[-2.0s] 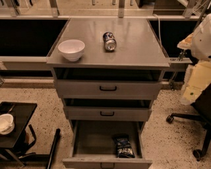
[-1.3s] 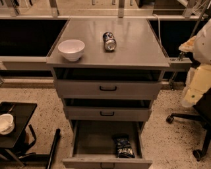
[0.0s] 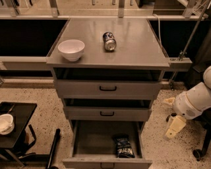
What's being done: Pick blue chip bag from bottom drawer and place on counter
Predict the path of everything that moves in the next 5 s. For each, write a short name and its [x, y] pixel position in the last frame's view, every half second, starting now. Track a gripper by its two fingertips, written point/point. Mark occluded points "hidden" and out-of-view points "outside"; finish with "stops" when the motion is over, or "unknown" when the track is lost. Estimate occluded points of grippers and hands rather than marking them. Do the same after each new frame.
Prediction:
robot gripper: [166, 138]/[164, 101] [163, 140]/[163, 103] [153, 138]/[154, 108] [139, 133]/[141, 113] [125, 128]/[128, 118] [126, 131]/[130, 120] [126, 138]/[129, 127] [124, 143]/[128, 132] [124, 144]/[128, 133] [122, 157]/[126, 141] [122, 157]/[126, 142]

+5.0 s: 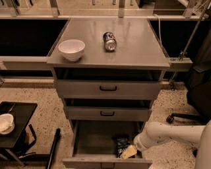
robot gripper: [122, 157]/[126, 142] [120, 157]/[125, 143] [116, 151]/[121, 139] [113, 149]/[119, 138] [112, 152]/[119, 141] [111, 154]/[118, 144] [110, 154]/[118, 144] [111, 154]/[118, 144] [112, 153]/[118, 144] [114, 151]/[118, 144] [115, 149]/[117, 145]

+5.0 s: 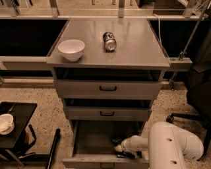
blue chip bag: [123, 148] [121, 148] [120, 148] [117, 140] [114, 133] [114, 128] [117, 126] [119, 120] [124, 119] [121, 112] [117, 102]
robot gripper: [115, 149]/[117, 145] [114, 148]/[116, 145] [113, 148]/[115, 145] [111, 140]/[114, 137] [109, 133]/[113, 129] [109, 127]/[114, 122] [114, 126]/[119, 120] [116, 122]/[124, 114] [120, 120]/[128, 113] [116, 114]/[125, 105] [112, 105]/[120, 95]

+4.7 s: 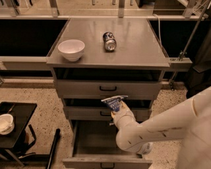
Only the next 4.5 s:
blue chip bag: [118, 109] [117, 99] [120, 84] [125, 66] [131, 49] [127, 43] [124, 36] [127, 32] [132, 23] [135, 17]
blue soda can: [109, 41] [109, 41] [109, 41] [109, 41] [109, 41] [109, 41] [109, 41] [111, 39] [117, 38] [121, 38]
robot gripper: [113, 112]/[121, 102] [111, 102]/[120, 92] [114, 88]/[123, 76] [119, 70]/[129, 58] [123, 52]/[134, 41] [122, 45]/[129, 34] [121, 37]/[124, 28] [124, 32]/[126, 24] [129, 22]/[131, 15] [132, 16]/[134, 8]

